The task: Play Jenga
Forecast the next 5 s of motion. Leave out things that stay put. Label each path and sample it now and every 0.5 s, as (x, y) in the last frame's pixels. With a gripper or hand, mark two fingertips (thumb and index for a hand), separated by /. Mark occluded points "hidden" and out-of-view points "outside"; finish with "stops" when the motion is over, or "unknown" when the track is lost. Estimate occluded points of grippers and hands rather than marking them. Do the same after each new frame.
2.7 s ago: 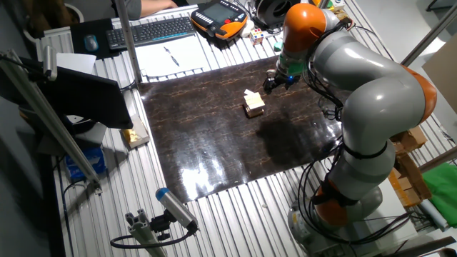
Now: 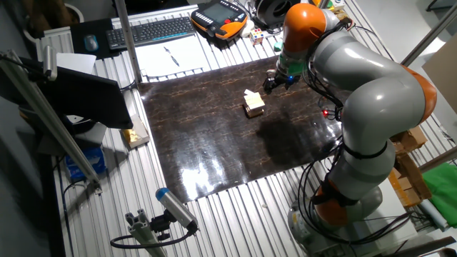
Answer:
gripper: (267, 93)/(285, 88) (267, 93)/(285, 88) (271, 94)/(281, 89) (275, 93)/(277, 92) (276, 92)/(276, 92) (276, 92)/(276, 92) (276, 92)/(276, 92) (275, 92)/(275, 92) (276, 92)/(276, 92) (268, 90)/(268, 90) (263, 88)/(263, 88)

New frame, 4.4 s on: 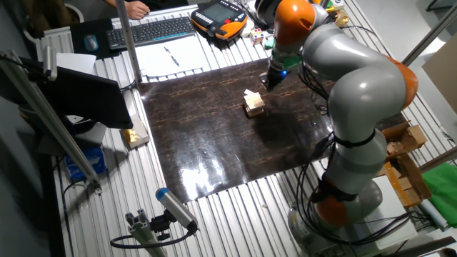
gripper: (268, 90)/(268, 90) (263, 88)/(263, 88) (264, 88)/(264, 88) (264, 88)/(264, 88) (256, 86)/(261, 84) (250, 85)/(259, 82) (253, 83)/(260, 80) (257, 82)/(257, 81) (252, 82)/(253, 81) (244, 85)/(251, 80) (241, 88)/(249, 82)

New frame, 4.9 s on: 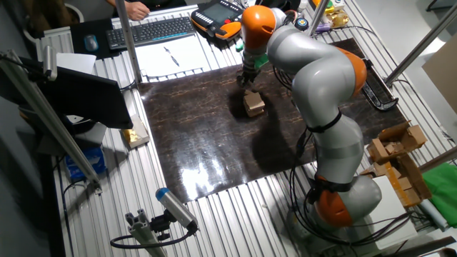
gripper: (241, 87)/(250, 81) (240, 89)/(248, 83) (239, 91)/(247, 85) stops

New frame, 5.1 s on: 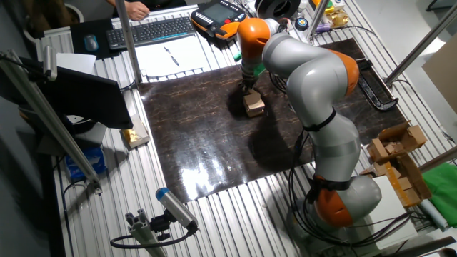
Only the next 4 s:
wooden Jenga block: (255, 94) (256, 91) (263, 88) (268, 86) (271, 86) (267, 88) stops
human hand: (149, 11)/(146, 15) (149, 11)/(146, 15) (149, 11)/(146, 15) (149, 11)/(146, 15) (149, 11)/(146, 15) (149, 11)/(146, 15) (149, 11)/(146, 15) (153, 10)/(150, 15) (160, 9)/(156, 16)
gripper: (244, 91)/(248, 88) (246, 89)/(250, 86) (252, 84)/(256, 81) (259, 84)/(263, 81) (261, 84)/(265, 81) (260, 84)/(266, 79) (260, 79)/(263, 77) (264, 77)/(264, 77) (267, 79)/(267, 79)

